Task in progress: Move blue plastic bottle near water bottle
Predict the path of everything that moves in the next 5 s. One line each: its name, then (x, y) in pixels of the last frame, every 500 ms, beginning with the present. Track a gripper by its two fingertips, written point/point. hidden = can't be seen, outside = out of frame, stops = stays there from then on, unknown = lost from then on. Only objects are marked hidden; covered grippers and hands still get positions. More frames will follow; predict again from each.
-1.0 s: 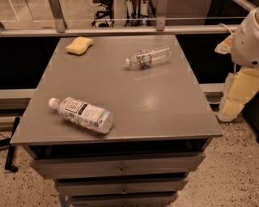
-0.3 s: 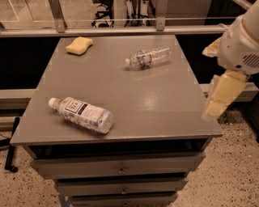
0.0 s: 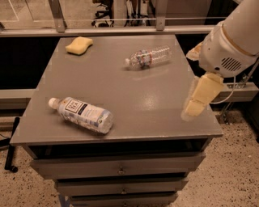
blue plastic bottle with white label: (82, 114) (82, 114) (82, 114) (82, 114) (82, 114) (83, 114) (86, 111) (94, 106) (112, 97) (120, 92) (143, 77)
robot gripper with yellow fingers: (186, 118)/(187, 56) (145, 120)/(155, 64) (110, 125)/(127, 73) (87, 130)/(108, 83) (76, 139)/(97, 93) (76, 142)/(94, 100) (89, 130)/(101, 102) (104, 120)/(111, 100) (123, 111)/(130, 89) (130, 106)/(138, 84) (155, 91)/(163, 68)

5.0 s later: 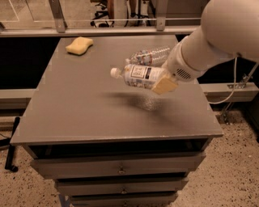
blue plastic bottle with white label: (143, 77) (162, 71) (168, 70) (165, 70) (168, 68) (168, 66) (168, 65) (167, 63) (169, 64) stops
robot gripper with yellow fingers: (155, 91)/(163, 68) (175, 84)/(180, 61) (181, 81)/(185, 59) (180, 79)/(180, 58) (182, 76)/(180, 56) (181, 74)/(180, 55) (180, 72)/(180, 53) (180, 72)/(179, 51) (181, 76)/(179, 49) (186, 79)/(182, 42) (189, 78)/(188, 36)

